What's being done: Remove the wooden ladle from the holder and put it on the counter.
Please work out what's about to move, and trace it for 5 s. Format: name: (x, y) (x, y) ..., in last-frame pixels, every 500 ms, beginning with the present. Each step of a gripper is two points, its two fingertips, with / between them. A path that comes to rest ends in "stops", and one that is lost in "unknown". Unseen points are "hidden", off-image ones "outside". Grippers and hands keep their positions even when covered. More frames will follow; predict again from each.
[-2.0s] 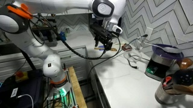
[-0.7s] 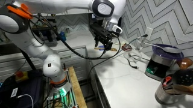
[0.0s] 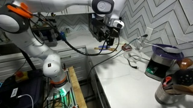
gripper: (107, 49)/(101, 42) (116, 43)/(111, 36) (127, 61)/(124, 51) (128, 72)/(128, 59) (141, 69)/(145, 54) (162, 84)/(173, 68) (181, 97)/outside (187, 94)/outside (186, 97)/outside (181, 101)/(191, 91) (187, 95)/(189, 92)

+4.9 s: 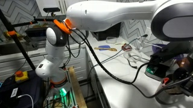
wooden ladle: (178, 91) (174, 74) (171, 58) (165, 45) (150, 43) (135, 41) (128, 45) (123, 49) (123, 49) (122, 49) (121, 51)
black slotted spoon: (178, 80) (174, 79) (169, 78) (165, 77) (165, 76) stops
gripper: (186, 96)/(189, 92) outside outside (176, 37)/(175, 35) (154, 39)/(153, 37) (146, 37)/(145, 36) (136, 44)/(135, 43) (134, 46)/(133, 45) (138, 49)/(137, 47) (130, 50)/(130, 48) (128, 54)/(128, 53)

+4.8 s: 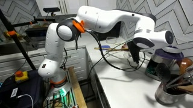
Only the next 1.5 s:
wooden ladle: (121, 49) (121, 52) (120, 55) (120, 57)
gripper: (128, 52)/(127, 50) (132, 56)/(131, 54) (133, 58)/(132, 54) (132, 59)/(128, 50)

